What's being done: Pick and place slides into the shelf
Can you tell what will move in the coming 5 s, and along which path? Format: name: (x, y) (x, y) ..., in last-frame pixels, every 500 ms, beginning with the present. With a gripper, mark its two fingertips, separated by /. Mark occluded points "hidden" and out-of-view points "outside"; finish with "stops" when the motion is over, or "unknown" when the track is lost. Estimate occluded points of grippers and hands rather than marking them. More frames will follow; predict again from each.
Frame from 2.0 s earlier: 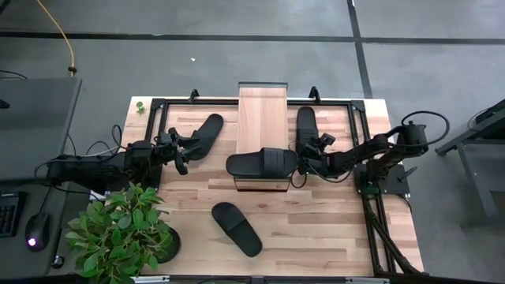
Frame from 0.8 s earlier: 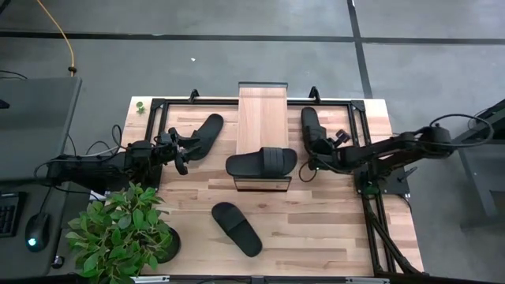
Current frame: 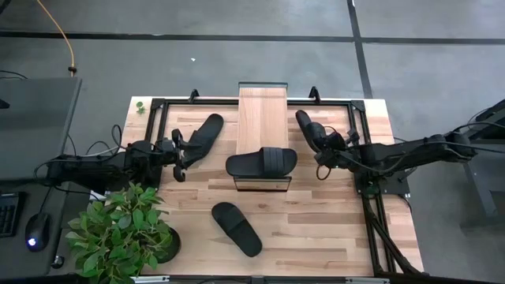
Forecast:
black slide sandal: (312, 133) (307, 132) (297, 138) (288, 153) (278, 163) (270, 167) (265, 171) (260, 175) (255, 178) (253, 182) (252, 185)
robot's left gripper: (203, 148)/(203, 156) (203, 155)/(203, 164) (203, 160)/(201, 169) (201, 164)/(198, 173) (197, 161)/(194, 171) (197, 157)/(195, 167) (196, 157)/(193, 167) (198, 158)/(195, 167) (203, 166)/(199, 176) (216, 169)/(213, 179) (218, 176)/(214, 186)
robot's right gripper: (324, 136)/(324, 136) (320, 137)/(320, 137) (312, 141)/(312, 141) (305, 155)/(305, 155) (294, 163)/(294, 163) (283, 168)/(283, 168) (273, 174)/(273, 174) (273, 174)/(273, 174) (273, 174)/(273, 174) (269, 177)/(269, 177) (268, 178)/(268, 178)

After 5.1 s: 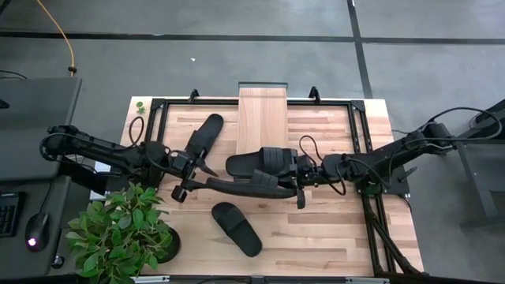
robot's left gripper: (218, 177)/(213, 187) (217, 179)/(213, 188) (218, 179)/(213, 189) (218, 179)/(213, 189) (218, 179)/(213, 189) (218, 180)/(213, 189) (220, 175)/(216, 185) (220, 175)/(216, 184) (226, 175)/(223, 185) (225, 178)/(224, 181) (225, 177)/(225, 180)

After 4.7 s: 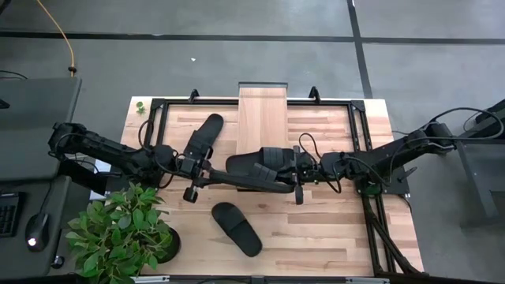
black slide sandal: (252, 178) (250, 176) (248, 173) (244, 167) (241, 163) (242, 160) (242, 155) (241, 131) (244, 132) (247, 134) (252, 133)
robot's left gripper: (225, 177)/(224, 181) (226, 176)/(225, 180) (223, 168)/(223, 172) (217, 164)/(217, 168) (215, 159)/(214, 163) (217, 152)/(218, 156) (218, 149)/(219, 152) (217, 143)/(218, 145) (221, 141)/(221, 143) (223, 138)/(223, 141) (227, 132)/(227, 134)
robot's right gripper: (269, 175)/(269, 175) (269, 178)/(269, 173) (278, 173)/(279, 167) (281, 170)/(282, 165) (282, 169)/(283, 163) (283, 167)/(284, 161) (286, 165)/(287, 160) (293, 161)/(294, 156) stops

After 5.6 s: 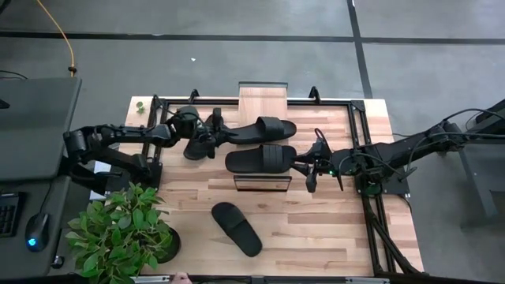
black slide sandal: (259, 132) (262, 138) (264, 141) stops
robot's left gripper: (238, 135)/(237, 138) (241, 147)/(240, 150) (242, 144)/(241, 147) (240, 142)/(239, 147) (241, 139)/(238, 149) (237, 133)/(235, 148) (227, 127)/(226, 140) (211, 130)/(215, 143) (208, 149)/(212, 162) (200, 152)/(203, 164) (199, 146)/(203, 156)

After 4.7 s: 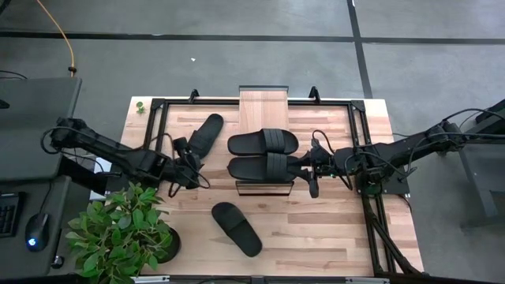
robot's left gripper: (201, 152)/(204, 163) (194, 144)/(200, 152) (196, 147)/(203, 152) (208, 155)/(214, 160) (201, 154)/(207, 158) (198, 153)/(204, 157) (195, 151)/(202, 155) (196, 150)/(203, 153) (200, 149)/(207, 152) (200, 147)/(207, 149) (200, 144)/(208, 146)

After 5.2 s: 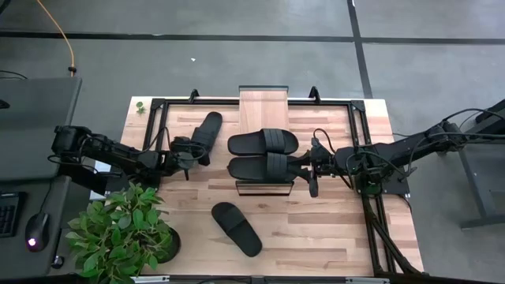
robot's left gripper: (200, 143)/(207, 145) (199, 141)/(205, 143) (202, 141)/(203, 141) (212, 152)/(214, 154) (206, 148)/(210, 157) (205, 144)/(209, 153) (208, 141)/(210, 151) (206, 138)/(209, 147) (205, 137)/(207, 143) (204, 137)/(204, 137) (200, 132)/(200, 132)

